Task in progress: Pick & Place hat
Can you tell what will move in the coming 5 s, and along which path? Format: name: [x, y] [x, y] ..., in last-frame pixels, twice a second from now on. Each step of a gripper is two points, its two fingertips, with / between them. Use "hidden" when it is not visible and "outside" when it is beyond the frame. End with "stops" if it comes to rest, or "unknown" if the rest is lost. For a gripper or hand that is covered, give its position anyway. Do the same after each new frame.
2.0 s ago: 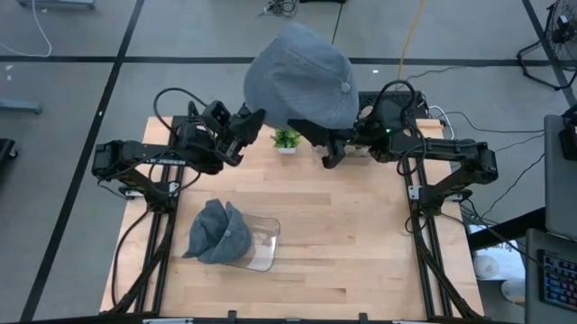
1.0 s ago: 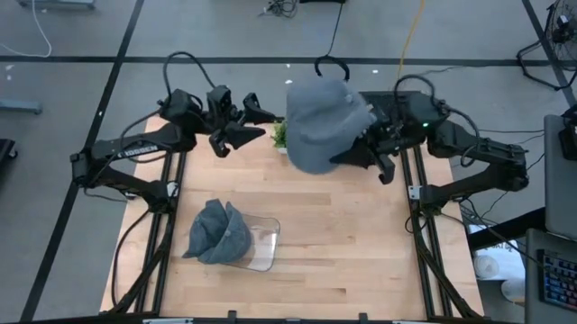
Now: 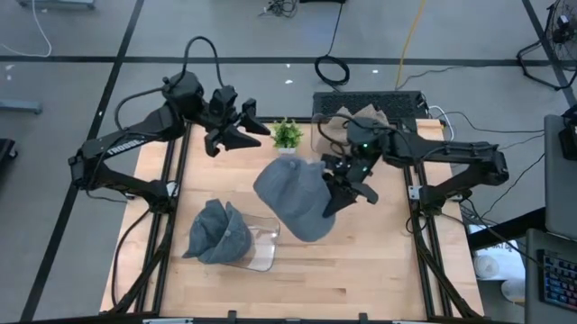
blue-grey baseball cap: [296, 196] [284, 200] [283, 200] [282, 200] [280, 200] [272, 184] [264, 168] [259, 162] [269, 195] [265, 219] [254, 228]
robot's left gripper: [269, 133]/[260, 143] [271, 150]/[260, 160] [282, 162]/[273, 171] [283, 163]/[276, 170] [271, 173]/[270, 173] [244, 156]/[243, 156] [223, 134]/[223, 134] [243, 143]/[243, 144] [266, 177]/[266, 178] [271, 203]/[271, 203] [263, 216]/[263, 217]
robot's right gripper: [325, 215]/[325, 215] [313, 219]/[313, 219] [311, 216]/[311, 216] [311, 216]/[311, 216] [311, 216]/[311, 216] [317, 194]/[314, 193] [321, 145]/[321, 142] [329, 124]/[330, 120] [329, 127]/[330, 123] stops

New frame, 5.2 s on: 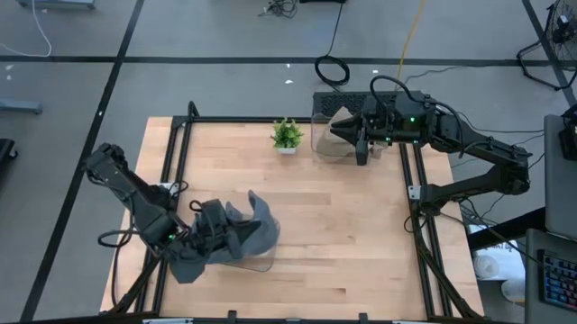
blue-grey baseball cap: [250, 229] [250, 238] [250, 239] stops
robot's left gripper: [260, 222]/[260, 222] [250, 221]/[250, 221] [246, 222]/[246, 222] [258, 227]/[259, 227] [260, 231]/[265, 233] [233, 195]/[239, 203] [211, 162]/[213, 172] [208, 160]/[211, 170] [199, 163]/[202, 173] [184, 143]/[187, 152] [180, 135]/[183, 145]
robot's right gripper: [331, 130]/[332, 126] [331, 130]/[332, 126] [331, 130]/[332, 126] [329, 132]/[330, 128] [327, 137]/[328, 133] [322, 156]/[323, 153] [295, 197]/[295, 193] [276, 236]/[276, 232] [290, 227]/[289, 226] [326, 201]/[326, 200] [347, 181]/[347, 181]

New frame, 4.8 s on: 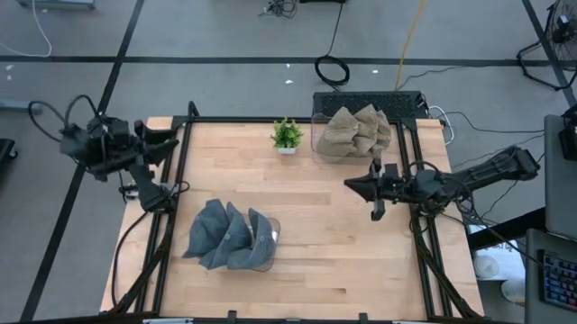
robot's left gripper: [178, 133]/[180, 142] [190, 140]/[191, 151] [217, 142]/[221, 151] [228, 151]/[231, 160] [226, 156]/[229, 165] [225, 162]/[229, 171] stops
robot's right gripper: [344, 182]/[344, 182] [352, 189]/[352, 188] [364, 198]/[364, 198] [366, 198]/[366, 198] [366, 194]/[366, 194] [361, 184]/[361, 184] stops

